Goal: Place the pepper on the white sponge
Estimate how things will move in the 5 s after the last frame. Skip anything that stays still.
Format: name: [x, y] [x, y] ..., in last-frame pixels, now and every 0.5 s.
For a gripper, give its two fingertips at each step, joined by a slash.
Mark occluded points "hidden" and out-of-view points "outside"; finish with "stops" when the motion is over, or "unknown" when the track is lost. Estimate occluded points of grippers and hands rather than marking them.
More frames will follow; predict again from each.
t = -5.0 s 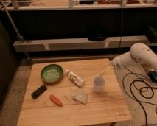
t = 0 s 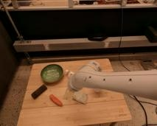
robot's right gripper: [71, 78]/[66, 97] [65, 81]/[62, 100] [61, 84]/[59, 102] [57, 85]/[57, 104] [51, 85]/[52, 103] [51, 84]/[53, 101] [50, 85]/[52, 101] [50, 85]/[52, 101] [50, 87]/[52, 99] [54, 87]/[55, 94] [53, 86]/[53, 98]

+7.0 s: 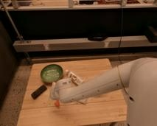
orange-red pepper: [56, 100] [56, 100] hidden [56, 100] [57, 100] [57, 100] [57, 100] [57, 100] [58, 100] [59, 100] [63, 97]
robot's right gripper: [52, 84]/[48, 102] [51, 85]/[46, 103] [51, 83]/[45, 101] [57, 80]/[47, 95] [58, 82]/[49, 97] [58, 87]/[49, 103] [57, 88]/[49, 103] [58, 88]/[49, 102] [57, 90]/[50, 100] [55, 93]/[52, 96] [55, 90]/[54, 91]

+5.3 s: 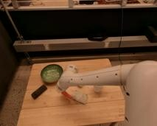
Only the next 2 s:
orange-red pepper: [66, 95] [69, 94] [72, 94] [75, 94] [77, 94]
robot's right gripper: [58, 89]/[58, 90] [63, 88]/[62, 89] [66, 88]/[65, 89] [68, 88]/[67, 89] [70, 88]/[69, 89]

